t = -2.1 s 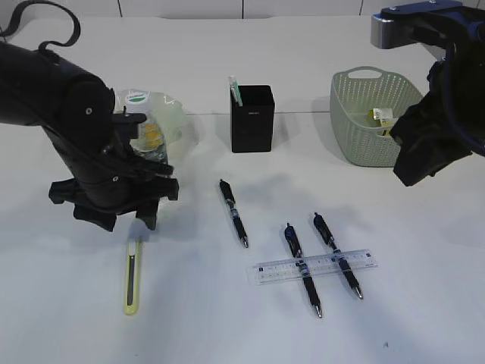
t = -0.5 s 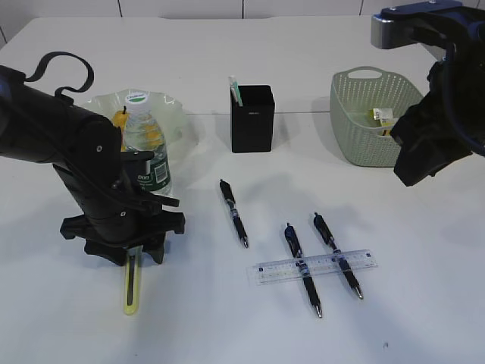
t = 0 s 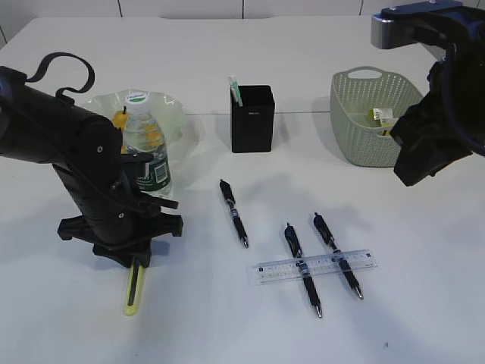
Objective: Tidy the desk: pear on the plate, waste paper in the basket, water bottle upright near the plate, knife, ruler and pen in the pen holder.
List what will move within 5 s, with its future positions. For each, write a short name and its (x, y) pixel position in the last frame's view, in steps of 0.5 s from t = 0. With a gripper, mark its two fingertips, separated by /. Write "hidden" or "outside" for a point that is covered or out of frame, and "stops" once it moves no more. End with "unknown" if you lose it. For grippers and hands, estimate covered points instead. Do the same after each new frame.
yellow utility knife: (135, 277) (133, 278) (136, 277) (148, 259) (146, 221) (140, 194) (135, 172) (152, 149) (183, 93) (215, 38) (245, 20)
robot's left gripper: (136, 262)/(149, 261) (138, 263)/(146, 262) (140, 262)/(148, 261) (153, 248)/(161, 248) (149, 209)/(157, 209) (145, 158)/(153, 158) (142, 146)/(150, 147) (156, 139)/(164, 142) (188, 80)/(196, 81) (212, 13)/(219, 14) outside/(246, 1)

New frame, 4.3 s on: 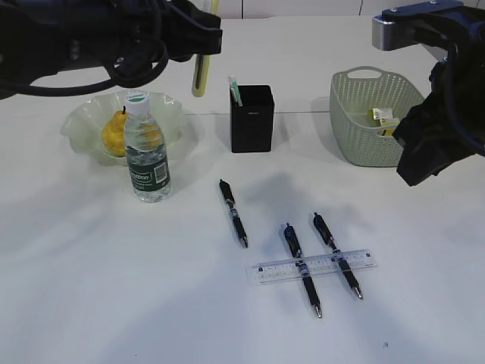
yellow utility knife: (204, 44) (234, 27) (265, 9) (280, 10) (281, 23) (271, 24) (261, 22) (262, 34) (262, 41) (259, 46) (258, 55)
robot's left gripper: (208, 23)/(216, 25) (224, 19)/(231, 21) outside outside (285, 7)/(291, 8) (271, 6)/(277, 7) (261, 5)/(267, 6) (261, 20)/(267, 20) (265, 32)/(270, 33) (262, 36)/(267, 37) (262, 46)/(267, 48)

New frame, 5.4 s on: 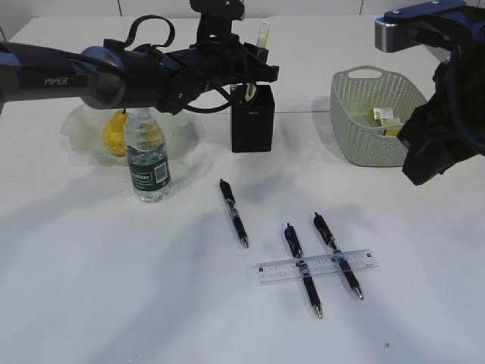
yellow utility knife: (258, 61) (258, 64) (258, 63) (247, 58) (240, 56) (245, 61) (248, 61) (250, 61) (251, 61) (254, 66) (254, 76)
robot's left gripper: (260, 52)/(266, 54) (261, 57)/(266, 59) (262, 54)/(267, 55) (244, 49)/(249, 50) (241, 51)/(247, 52) (249, 50)/(254, 52) (249, 50)/(255, 52) (251, 50)/(256, 51) (253, 51)/(259, 53) (257, 57)/(262, 59) (257, 67)/(262, 69)

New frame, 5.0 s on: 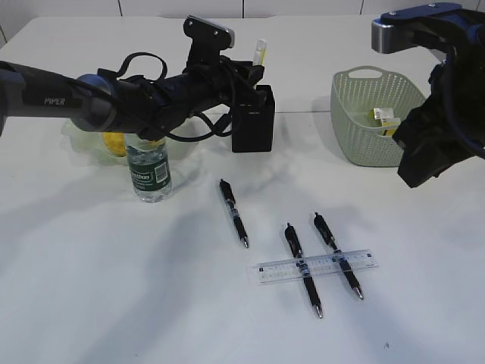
yellow utility knife: (254, 77) (255, 77) (258, 105) (258, 113) stops
robot's left gripper: (257, 67)/(262, 69) (258, 67)/(264, 70) (259, 68)/(267, 72) (259, 68)/(267, 72) (259, 61)/(268, 64) (250, 25)/(259, 29) (227, 9)/(237, 11) (181, 10)/(192, 11) (156, 25)/(167, 25) (96, 27)/(110, 26) (37, 91)/(51, 91)

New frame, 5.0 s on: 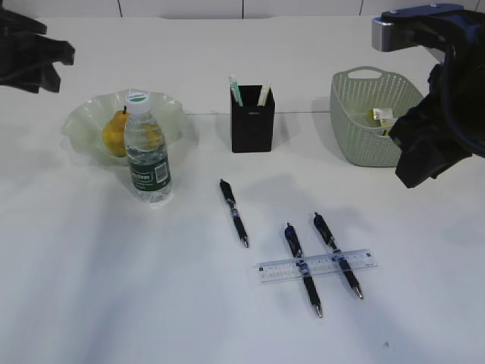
robot's left gripper: (40, 85)/(55, 85) (3, 100)/(32, 101) outside outside outside outside outside outside outside stops
robot's right gripper: (406, 178)/(425, 170) (404, 179)/(424, 170) (404, 179)/(424, 170) (403, 179)/(422, 170) (396, 183)/(414, 173) (368, 208)/(381, 192) (351, 234)/(354, 216) (337, 244)/(335, 221) (334, 245)/(329, 223) (331, 243)/(324, 221) (339, 261)/(331, 238)

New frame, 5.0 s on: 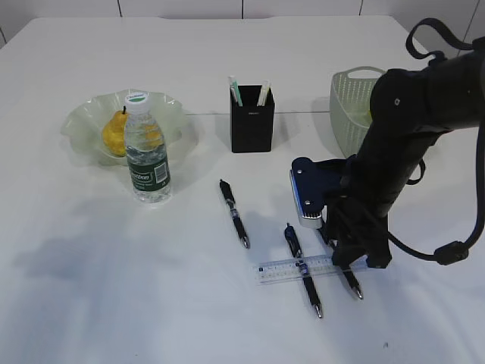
clear plastic ruler: (314, 267) (314, 267) (314, 267) (314, 267) (314, 267) (314, 267) (314, 267) (315, 266) (315, 266) (304, 232) (290, 187)
robot's right gripper: (339, 261)/(332, 238) (334, 260)/(327, 237) (324, 271)/(316, 248) (325, 272)/(316, 248) (329, 276)/(318, 249) (328, 279)/(318, 252) (327, 278)/(317, 251) (326, 277)/(318, 254) (326, 275)/(319, 256) (318, 259)/(312, 239) (299, 224)/(298, 204)

